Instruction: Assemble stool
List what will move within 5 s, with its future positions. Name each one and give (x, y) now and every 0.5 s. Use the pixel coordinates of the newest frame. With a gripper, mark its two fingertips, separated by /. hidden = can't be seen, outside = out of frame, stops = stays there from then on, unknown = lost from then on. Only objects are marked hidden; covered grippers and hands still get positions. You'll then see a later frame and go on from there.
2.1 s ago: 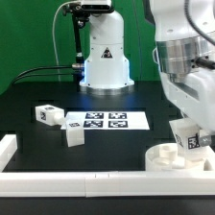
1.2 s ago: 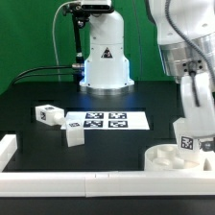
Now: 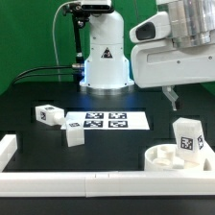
white stool leg with tags: (189, 141) (189, 141) (189, 141) (189, 141) (191, 141) (193, 142) (195, 142) (196, 143) (198, 143) stops
gripper: (183, 108)/outside (186, 114)/outside (188, 120)/(213, 107) (176, 141)/(192, 126) (177, 137)/(189, 131) (181, 134)/(201, 131) (183, 132)/(204, 133) (194, 129)/(207, 135) (198, 127)/(207, 138) (189, 119)/outside (184, 121)/outside

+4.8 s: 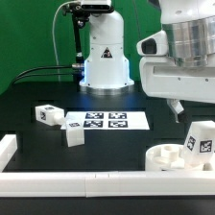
white stool leg with tags: (200, 144) (200, 144) (200, 144) (200, 144) (200, 144) (200, 144) (199, 144) (195, 144) (189, 144) (181, 145) (173, 145)
round white stool seat: (175, 161) (175, 161) (175, 161) (175, 161) (175, 161) (175, 161) (174, 160) (173, 158) (172, 157) (173, 158) (173, 159)
gripper: (186, 122)/outside (182, 122)/outside (183, 127)/(213, 116) (193, 133)/(205, 117) (210, 144)/(196, 128) (205, 143)/(198, 134) (198, 144)/(203, 137) (191, 143)/(203, 138) (179, 140)/(198, 139) (168, 135)/(189, 140) (162, 135)/(187, 143)

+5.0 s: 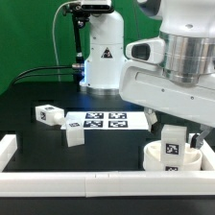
white stool leg with tags: (173, 145) (169, 144) (166, 144) stops
gripper: (162, 135)/(187, 143) (131, 113)/(170, 121) (131, 110)/(169, 118) (116, 110)/(153, 116) (104, 111)/(141, 117) (85, 118)/(123, 118) (77, 124)/(114, 119) (70, 120)/(104, 114) (64, 131)/(96, 125) (63, 127)/(95, 123) (63, 127)/(96, 125)

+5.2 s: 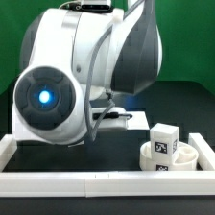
white stool leg with tags: (75, 132) hidden (85, 121) (112, 110) (139, 99) (147, 100) (152, 106) (162, 108) (170, 111) (177, 113) (185, 124)
gripper: (61, 129)/(92, 127) (65, 132)/(91, 130) (75, 123)/(90, 122) (92, 99)/(109, 97) (121, 97)/(139, 95) (136, 96)/(155, 95) (154, 105)/(173, 103) (148, 108)/(167, 106) (159, 108)/(177, 105) (169, 113)/(188, 110) (175, 121)/(195, 119)

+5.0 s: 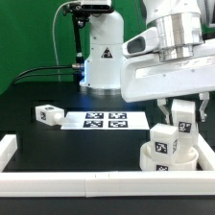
white stool leg with tags: (185, 124) (185, 126) (186, 122) (184, 126) (182, 129) (178, 130) (176, 130) (175, 130) (173, 130) stops
gripper: (175, 121)/(195, 119) (176, 125)/(195, 123) (178, 121)/(197, 119) (177, 125)/(196, 124) (173, 128)/(192, 127) (167, 129)/(198, 126) (162, 127)/(200, 124) (159, 120)/(197, 116) (154, 119)/(192, 115) (149, 114)/(186, 103) (150, 115)/(180, 101)

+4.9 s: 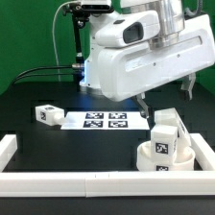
white stool leg with tags: (164, 144) (164, 144) (164, 144) (164, 144) (164, 146) (164, 147) (163, 146) (161, 144) (159, 142) (159, 144) (158, 145)
round white stool seat: (166, 158) (166, 158) (166, 158) (166, 158) (165, 159) (165, 159) (168, 159) (171, 158) (174, 158) (175, 160) (176, 161)
white stool leg with tags: (173, 130) (173, 130) (173, 130) (173, 130) (172, 131) (171, 132) (178, 135) (187, 137) (196, 140) stops
gripper: (151, 114)/(181, 101) (172, 112)/(182, 99) (171, 114)/(174, 100) (175, 121)/(177, 107) (168, 125)/(171, 111) (168, 125)/(172, 113) (169, 122)/(171, 116) (181, 126)/(186, 119) (201, 132)/(213, 127) (190, 129)/(210, 126) (185, 128)/(208, 127)

